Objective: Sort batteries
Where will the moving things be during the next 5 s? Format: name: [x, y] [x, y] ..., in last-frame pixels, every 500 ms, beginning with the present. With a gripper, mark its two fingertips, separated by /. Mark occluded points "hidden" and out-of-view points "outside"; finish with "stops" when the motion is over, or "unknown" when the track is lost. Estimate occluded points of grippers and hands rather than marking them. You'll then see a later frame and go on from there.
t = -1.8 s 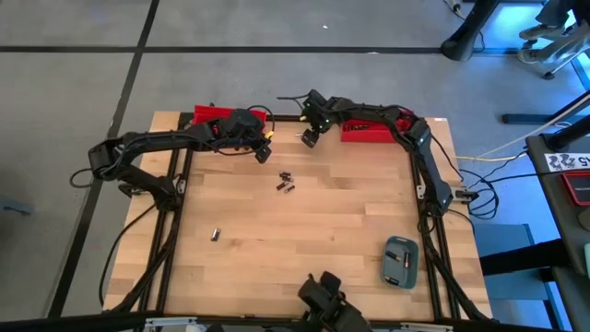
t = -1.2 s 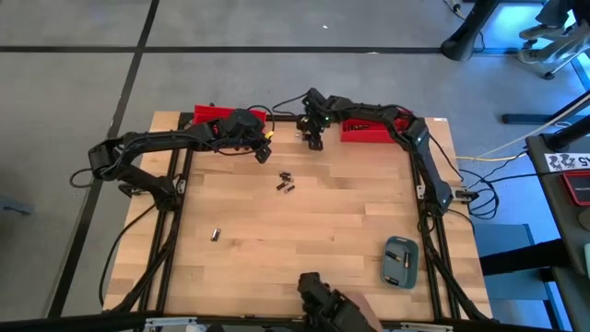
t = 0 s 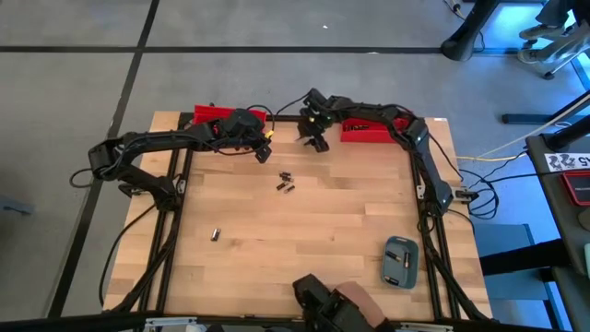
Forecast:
slim silver battery: [301, 139] [304, 146] [308, 154] [311, 161] [315, 170] [315, 171] [313, 171] [310, 166] [304, 151] [293, 144] [292, 144]
robot's left gripper: [266, 136]/[270, 141] [265, 136]/[271, 141] [265, 136]/[270, 141] [266, 137]/[271, 142] [269, 142]/[273, 148] [269, 142]/[274, 148] [269, 142]/[274, 148] [269, 142]/[274, 148] [280, 140]/[282, 147] [286, 137]/[290, 150] [291, 142]/[293, 148]
robot's right gripper: [304, 145]/[300, 135] [307, 149]/[304, 144] [313, 154]/[312, 153] [320, 166]/[320, 163] [323, 173]/[321, 167] [319, 179]/[319, 175] [317, 179]/[318, 174] [316, 171]/[316, 170] [300, 152]/[301, 151] [292, 147]/[292, 146] [292, 147]/[292, 146]

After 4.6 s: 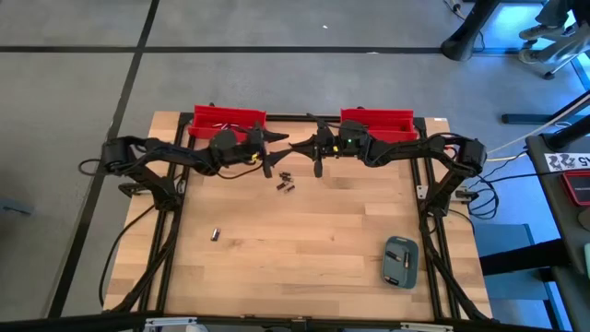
slim silver battery: [293, 144] [292, 144] [292, 140] [262, 131] [232, 122] [220, 121] [220, 124] [221, 125] [222, 125] hidden [222, 125]
robot's left gripper: [289, 137]/[292, 150] [291, 143]/[292, 148] [291, 141]/[292, 142] [245, 106]/[246, 107] [221, 123]/[222, 123] [224, 124]/[225, 124] [227, 125]/[228, 126] [224, 121]/[231, 122] [232, 107]/[239, 111] [251, 127]/[256, 132] [261, 161]/[265, 164]
robot's right gripper: [292, 147]/[292, 146] [292, 147]/[292, 146] [295, 142]/[296, 137] [300, 134]/[304, 123] [300, 133]/[303, 121] [300, 134]/[303, 122] [301, 135]/[304, 123] [301, 136]/[304, 124] [301, 140]/[304, 128] [301, 178]/[298, 166] [298, 197]/[294, 185]

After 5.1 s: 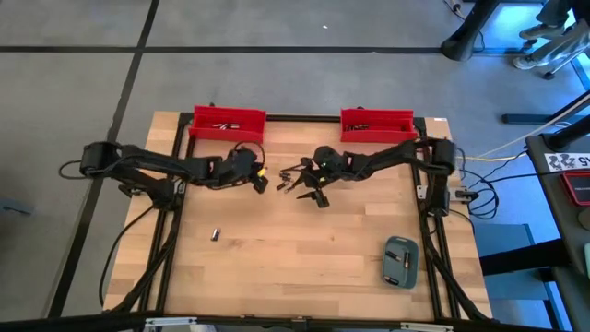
robot's left gripper: [263, 164]/[267, 167] [262, 167]/[266, 170] [265, 173]/[268, 176] [264, 179]/[268, 183] stops
robot's right gripper: [296, 198]/[292, 187] [292, 197]/[289, 186] [292, 191]/[292, 190] [297, 190]/[297, 189] [340, 129]/[340, 129] [374, 120]/[375, 120] [374, 132]/[375, 132] [370, 127]/[376, 125] [372, 127]/[378, 122] [360, 152]/[360, 151] [354, 136]/[354, 135]

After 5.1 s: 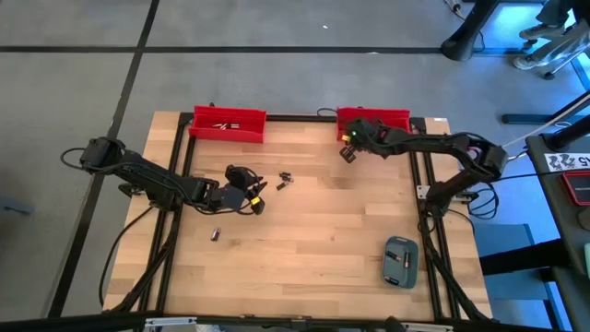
black and copper battery: [282, 185] [282, 185] [283, 188] [285, 193] [288, 199] [295, 205] [302, 209] [307, 212] stops
slim black battery: [286, 173] [286, 173] [287, 166] [291, 146] [294, 126] [293, 134] [291, 142] [290, 152] [288, 164] [287, 175] [286, 181]
small dark battery: [284, 176] [284, 176] [274, 171] [248, 158] [222, 145] [216, 148] [209, 152] [200, 157] [195, 160] [195, 160] hidden
black battery: [288, 179] [288, 179] [289, 179] [292, 178] [295, 178] [326, 141] [353, 125] stops
robot's left gripper: [264, 178]/[267, 182] [264, 178]/[267, 182] [264, 178]/[267, 182] [264, 179]/[267, 183] [263, 179]/[267, 183] [263, 179]/[267, 183] [263, 179]/[267, 183] [263, 179]/[267, 183] [266, 180]/[269, 184] [281, 179]/[285, 187] [282, 179]/[284, 187]
robot's right gripper: [352, 138]/[353, 138] [302, 177]/[302, 175] [291, 184]/[292, 176] [293, 183]/[294, 181] [300, 180]/[301, 179] [335, 136]/[336, 136] [368, 126]/[368, 126] [368, 127]/[372, 122] [337, 135]/[340, 128] [307, 187]/[308, 177] [306, 193]/[307, 183]

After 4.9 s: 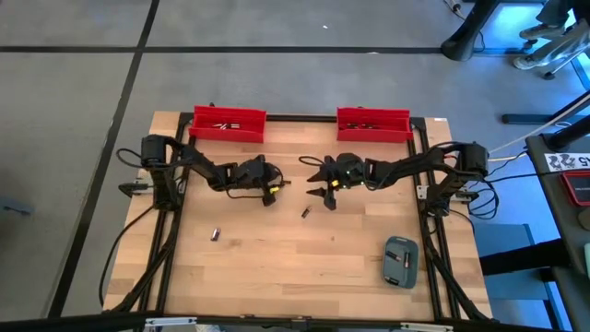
slim black battery: [286, 182] [287, 179] [288, 179] [289, 181] hidden hidden hidden hidden [356, 125] hidden hidden
robot's left gripper: [281, 177]/[284, 186] [283, 181]/[284, 188] [283, 185]/[284, 191] [282, 182]/[283, 191] [273, 181]/[277, 189] [275, 180]/[279, 189] [275, 180]/[279, 189] [276, 180]/[279, 189] [272, 173]/[278, 180] [231, 160]/[240, 165] [198, 160]/[201, 160]
robot's right gripper: [306, 192]/[307, 182] [298, 193]/[299, 182] [286, 187]/[287, 176] [293, 184]/[293, 183] [320, 153]/[320, 152] [363, 119]/[364, 119] [362, 126]/[363, 126] [360, 127]/[363, 125] [367, 109]/[371, 105] [322, 135]/[325, 130] [308, 145]/[310, 139]

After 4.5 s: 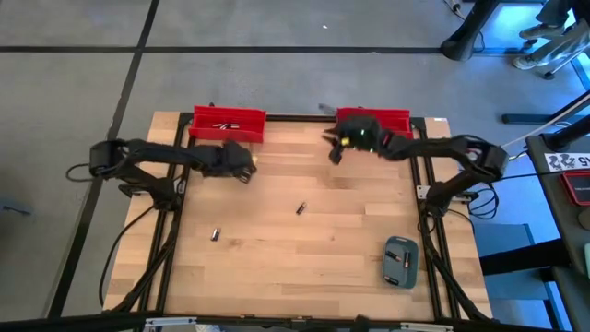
robot's left gripper: [231, 160]/[240, 165] [198, 160]/[201, 160] [189, 162]/[190, 162] [195, 157]/[195, 157] [195, 155]/[195, 155] [193, 160]/[193, 160] [206, 160]/[206, 160] [228, 165]/[234, 168] [236, 176]/[245, 181] [232, 176]/[241, 180] [228, 169]/[237, 170]
robot's right gripper: [322, 135]/[325, 130] [308, 145]/[310, 139] stops

